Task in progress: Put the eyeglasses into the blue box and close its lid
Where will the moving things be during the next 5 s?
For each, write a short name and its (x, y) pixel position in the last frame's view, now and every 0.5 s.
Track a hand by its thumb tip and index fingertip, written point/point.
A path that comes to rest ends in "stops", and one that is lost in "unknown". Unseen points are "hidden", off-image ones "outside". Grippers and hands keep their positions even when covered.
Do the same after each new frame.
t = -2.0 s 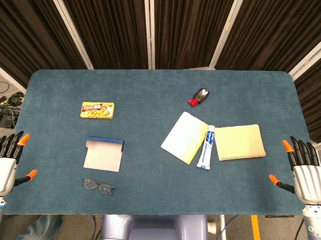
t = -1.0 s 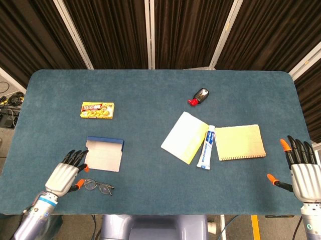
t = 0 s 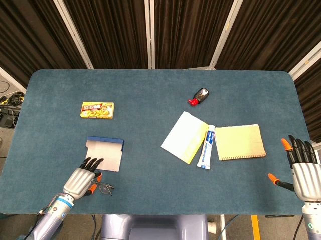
thin-framed eyeglasses: (98, 187) (98, 187) (98, 181) (100, 162) (102, 154) (102, 152) (102, 152) (104, 151) (107, 147) (107, 144) (107, 144)
left hand: (96, 185)/(99, 181) (97, 184)/(99, 182) (97, 179)/(99, 178) (99, 161)/(100, 160) (101, 152)/(103, 151) (100, 151)/(102, 146) (99, 154)/(104, 131) (102, 151)/(108, 123) (106, 145)/(112, 118) (104, 148)/(111, 120) (100, 162)/(109, 135)

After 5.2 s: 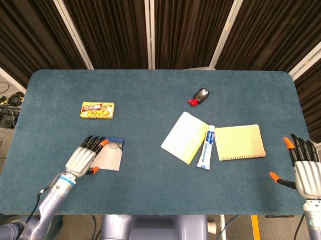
thin-framed eyeglasses: (107, 144) (107, 144) (107, 144) (107, 144) (107, 144) (108, 142) (108, 139) (109, 141) (109, 148) (106, 158) (101, 167)
blue box with lid: (104, 152) (104, 152) (104, 152) (104, 152) (104, 152) (104, 151) (106, 144) (107, 144) (108, 149) (105, 158) (101, 166)
left hand: (98, 167)/(108, 140) (100, 170)/(110, 149) (102, 170)/(111, 149) (102, 170)/(110, 149) (102, 170)/(109, 150) (102, 168)/(109, 150) (101, 158)/(107, 144) (101, 154)/(105, 145) (101, 156)/(103, 152) (97, 162)/(99, 159) (92, 168)/(94, 164)

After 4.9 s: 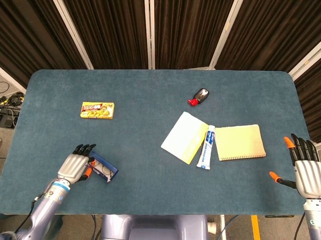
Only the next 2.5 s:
left hand: (91, 169)/(93, 166) (96, 164)/(99, 155) (96, 165)/(103, 139) (95, 174)/(106, 147) (95, 173)/(105, 150) (94, 173)/(103, 149)

